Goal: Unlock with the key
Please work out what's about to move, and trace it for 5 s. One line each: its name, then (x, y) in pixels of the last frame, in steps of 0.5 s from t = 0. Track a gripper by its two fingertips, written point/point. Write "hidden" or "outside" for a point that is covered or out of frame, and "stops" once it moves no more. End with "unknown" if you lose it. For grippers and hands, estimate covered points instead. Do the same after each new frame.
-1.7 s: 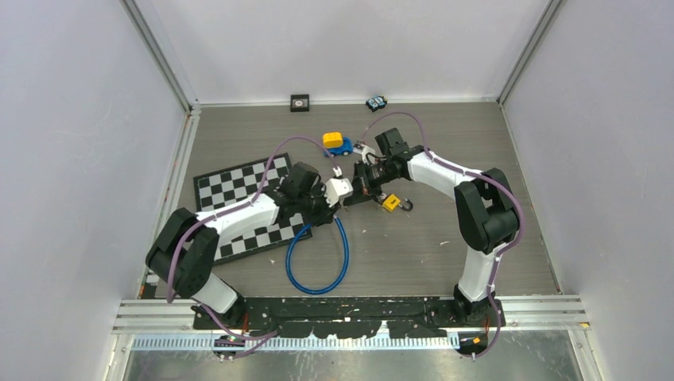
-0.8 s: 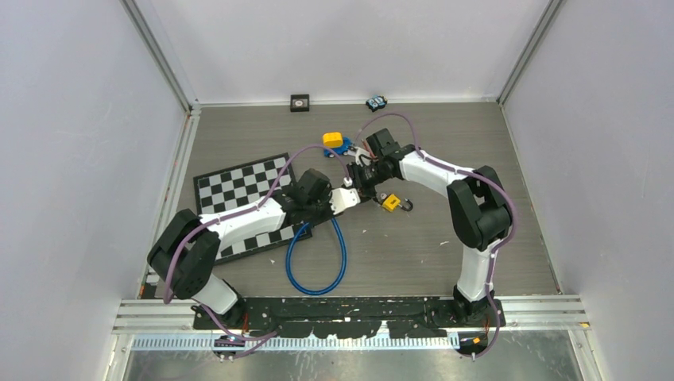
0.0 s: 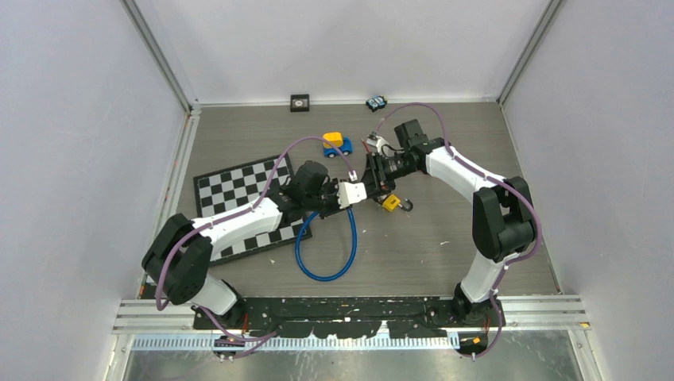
robot's left gripper: (342, 198)/(344, 205) (342, 198)/(344, 206) (341, 197)/(343, 204) (343, 199)/(344, 206) (344, 199)/(345, 207) (344, 199)/(345, 207) (341, 201)/(342, 209) (336, 208)/(338, 216) (333, 208)/(335, 215) (329, 210)/(332, 216) (340, 195)/(342, 202)
robot's right gripper: (355, 197)/(359, 198) (357, 200)/(359, 201) (354, 197)/(356, 198) (363, 188)/(369, 191) (359, 190)/(362, 191) (359, 197)/(360, 198) (356, 199)/(356, 199) (350, 203)/(350, 203) (345, 198)/(345, 198) (340, 197)/(340, 197) (347, 189)/(350, 190)

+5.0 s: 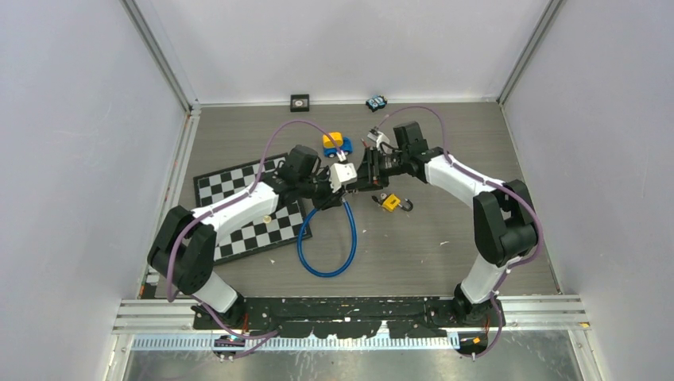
robot's right gripper: (347, 189)/(350, 190) (354, 189)/(354, 189) (365, 189)/(365, 189) (361, 193)/(361, 193) stops

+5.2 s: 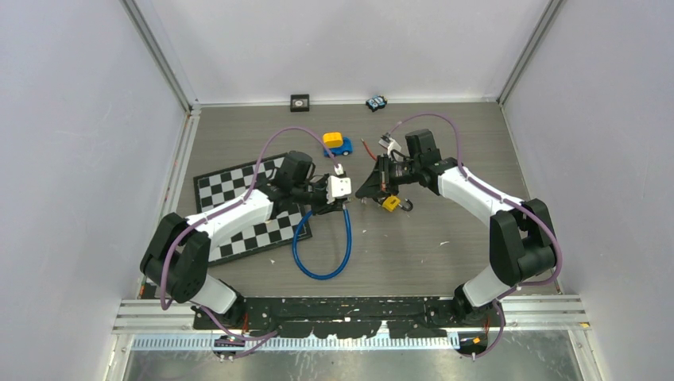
small keys on a ring: (360, 199) (360, 201) (359, 203) (359, 204) (360, 206) (360, 208) (360, 206) (360, 206) (362, 202) (366, 195) (375, 187)
robot's left gripper: (343, 200)/(344, 208) (343, 202)/(343, 210) (343, 206)/(343, 214) (344, 207)/(344, 214) (345, 209)/(345, 216) (345, 212)/(345, 220) (345, 210)/(345, 218) (346, 211)/(346, 218) (349, 212)/(349, 219) (350, 210)/(349, 218) (342, 185)/(341, 193)
robot's right gripper: (357, 196)/(357, 196) (356, 197)/(356, 197) (356, 201)/(356, 201) (356, 202)/(356, 202) (356, 202)/(356, 202) (357, 205)/(357, 205) (357, 203)/(357, 203) (357, 202)/(358, 202) (358, 196)/(358, 196) (366, 191)/(366, 191) (372, 182)/(372, 182)

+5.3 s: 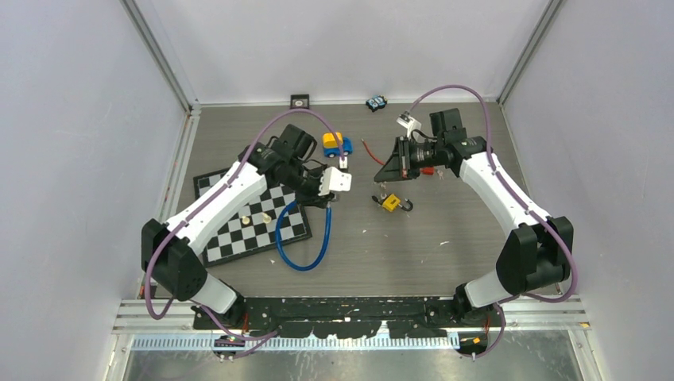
blue cable lock: (304, 231) (326, 224) (347, 218) (350, 218) (353, 220) (356, 220) (357, 220) (357, 220) (356, 219) (354, 219) (350, 219)
small keys on a ring: (380, 184) (387, 189) (394, 195) (394, 196) (391, 193) (388, 189) (386, 189) (384, 190) stops
robot's left gripper: (328, 197)/(327, 205) (343, 196)/(341, 204) (365, 183)/(365, 192) stops
robot's right gripper: (376, 179)/(376, 179) (381, 174)/(381, 174) (387, 188)/(387, 188) (394, 190)/(394, 190) (389, 184)/(389, 184) (386, 179)/(386, 179) (384, 178)/(384, 178) (381, 180)/(381, 180) (379, 181)/(379, 181) stops

